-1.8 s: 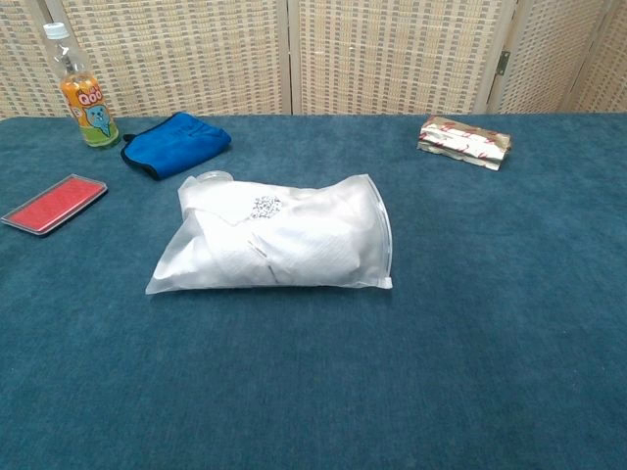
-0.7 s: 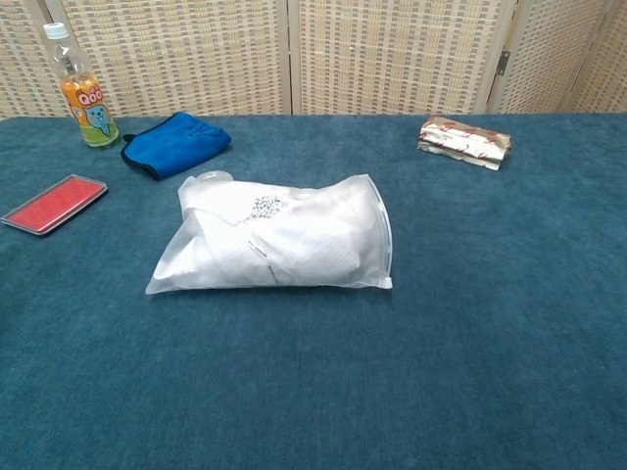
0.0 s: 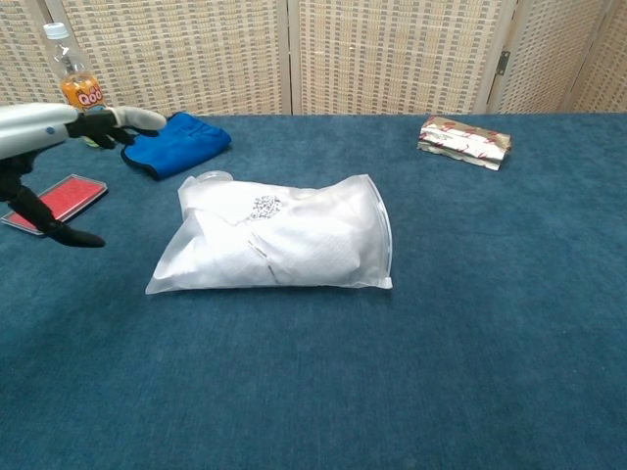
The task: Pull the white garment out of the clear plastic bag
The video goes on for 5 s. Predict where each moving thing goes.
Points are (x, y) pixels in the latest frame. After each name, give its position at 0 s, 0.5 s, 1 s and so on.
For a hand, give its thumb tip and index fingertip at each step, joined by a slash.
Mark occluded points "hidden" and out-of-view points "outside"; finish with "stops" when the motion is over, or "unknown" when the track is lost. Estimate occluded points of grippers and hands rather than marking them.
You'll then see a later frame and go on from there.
clear plastic bag: (277, 237) (277, 237) (277, 237) (276, 239) (268, 244) (268, 229) (295, 185) (324, 177) (339, 176) (345, 174) (343, 177)
white garment: (278, 235) (278, 235) (278, 235) (277, 237) (270, 244) (270, 229) (296, 186) (324, 178) (339, 177) (345, 175) (344, 178)
left robot hand: (104, 243)/(165, 124) (172, 263)/(238, 163) (201, 273)/(260, 180) (225, 280)/(273, 201) (232, 275)/(251, 221) (228, 254)/(248, 198) (241, 221)/(263, 147) (261, 217)/(285, 136) (274, 217)/(299, 133) (280, 215)/(305, 130) (281, 214)/(307, 129)
right robot hand: outside outside outside outside outside outside outside (580, 165)/(537, 105) (509, 169)/(470, 111) (478, 163)/(441, 113) (471, 163)/(446, 129)

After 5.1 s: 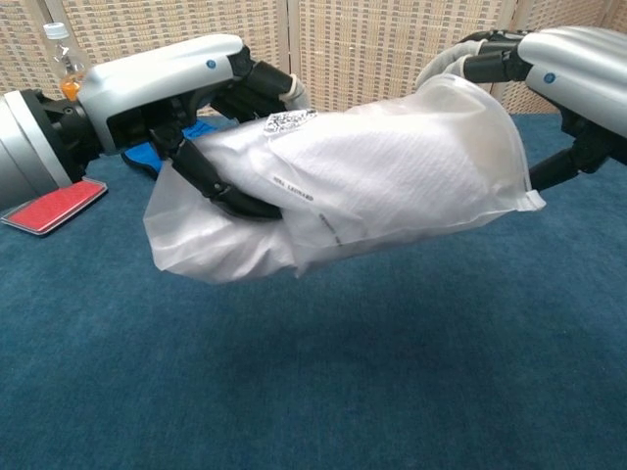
clear plastic bag: (343, 178) (337, 191) (334, 194) (349, 220) (369, 252) (376, 262) stops
white garment: (344, 179) (340, 191) (337, 194) (352, 219) (372, 250) (379, 259) (381, 259) stops
left robot hand: (281, 213)/(307, 128) (281, 213)/(307, 128) (277, 218)/(304, 135) (266, 231)/(309, 160) (228, 241)/(286, 166) (190, 282)/(253, 222) (194, 325)/(272, 282) (213, 348)/(296, 309) (229, 364)/(309, 330) (234, 361)/(302, 333) (247, 355)/(284, 331)
right robot hand: (470, 164)/(448, 132) (466, 178)/(441, 157) (464, 175)/(448, 154) (470, 183)/(459, 167) (475, 199)/(467, 187) (478, 198)/(471, 187) (479, 196)/(472, 185) (478, 199)/(471, 188) (479, 202)/(472, 192) stops

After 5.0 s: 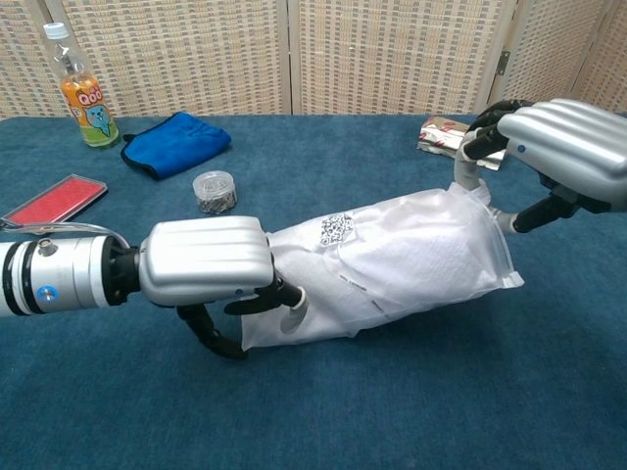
clear plastic bag: (379, 266) (380, 267) (381, 267) (382, 266) (380, 263) (363, 258) (311, 239) (265, 229) (227, 235) (218, 232) (230, 229)
white garment: (382, 263) (384, 264) (384, 264) (385, 263) (383, 260) (378, 255) (391, 221) (440, 198) (493, 221) (482, 251) (474, 262)
left robot hand: (247, 355)/(284, 331) (258, 350)/(268, 329) (266, 345)/(259, 329) (271, 341)/(253, 331) (267, 338)/(249, 329) (241, 326)/(222, 318) (194, 293)/(174, 285) (151, 268)/(132, 262) (112, 257)/(92, 251) (102, 255)/(82, 249) (93, 270)/(122, 243)
right robot hand: (476, 205)/(469, 194) (473, 207)/(466, 196) (472, 207)/(466, 197) (473, 206)/(466, 196) (476, 202)/(469, 191) (487, 192)/(479, 177) (509, 156)/(503, 137) (551, 116)/(546, 95) (608, 84)/(600, 63) (603, 129)/(594, 110) (625, 191)/(542, 89)

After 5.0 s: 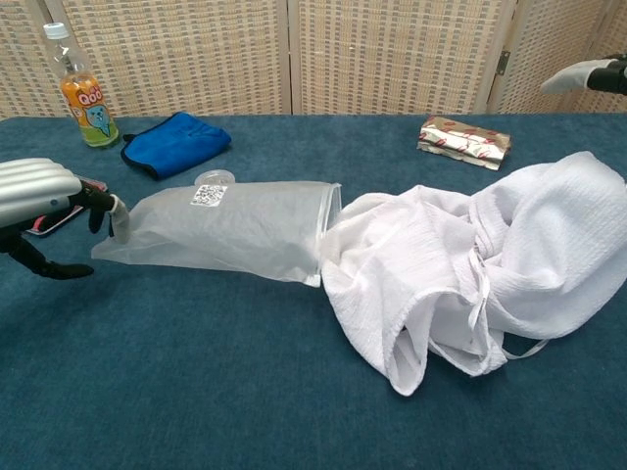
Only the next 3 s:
clear plastic bag: (230, 229) (222, 217) (215, 236) stops
white garment: (474, 262) (468, 265) (465, 268) (460, 274) stops
left robot hand: (93, 270)/(122, 243) (64, 266)/(126, 191) (49, 248)/(112, 136) (28, 246)/(77, 127) (0, 234)/(22, 112) outside outside
right robot hand: (625, 191)/(542, 89) (623, 197)/(538, 95) (625, 207)/(552, 103) (625, 176)/(606, 70) outside outside outside

